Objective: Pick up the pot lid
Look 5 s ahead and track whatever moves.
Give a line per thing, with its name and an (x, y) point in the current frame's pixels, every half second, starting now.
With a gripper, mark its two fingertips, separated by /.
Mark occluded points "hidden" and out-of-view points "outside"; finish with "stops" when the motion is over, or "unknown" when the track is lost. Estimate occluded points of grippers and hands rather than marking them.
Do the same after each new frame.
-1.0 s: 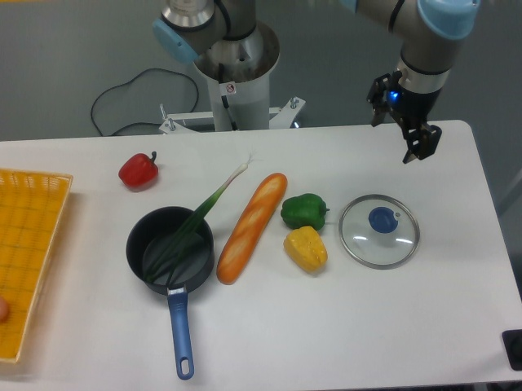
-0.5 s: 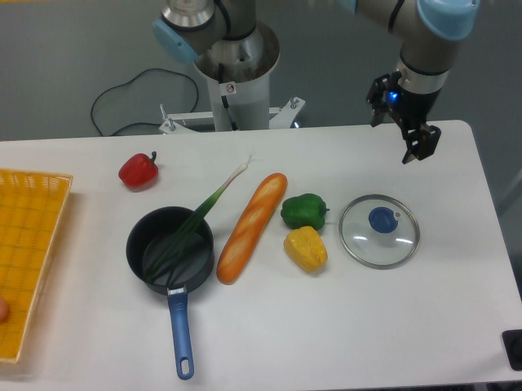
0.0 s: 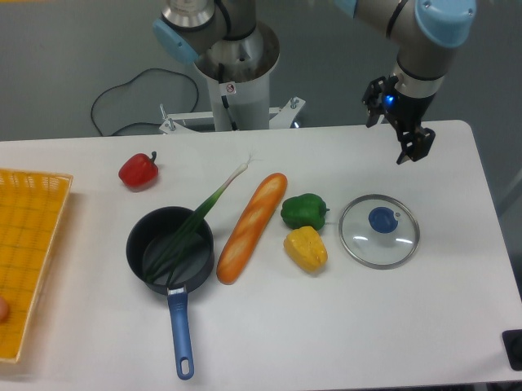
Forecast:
gripper: (402, 160)/(373, 126) (392, 162)/(364, 128) (387, 165)/(359, 132) (380, 168)/(353, 134) (369, 191)/(339, 159) (356, 213)/(328, 180) (356, 227)/(326, 196) (390, 224)/(360, 193) (396, 237)/(371, 204) (400, 237)/(374, 205) (396, 234)/(371, 202)

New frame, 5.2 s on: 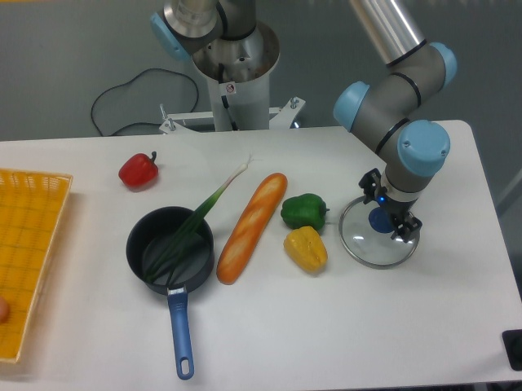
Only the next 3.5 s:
glass pot lid with blue knob: (379, 231) (379, 231) (379, 230) (378, 230) (385, 227) (384, 220) (360, 208) (335, 207)
gripper: (395, 234)/(370, 202) (392, 235)/(367, 202) (392, 235)/(369, 205) (385, 229)/(375, 215) (398, 231)/(387, 219) (395, 217)/(385, 204) (365, 204)/(354, 190) (338, 201)/(326, 187)

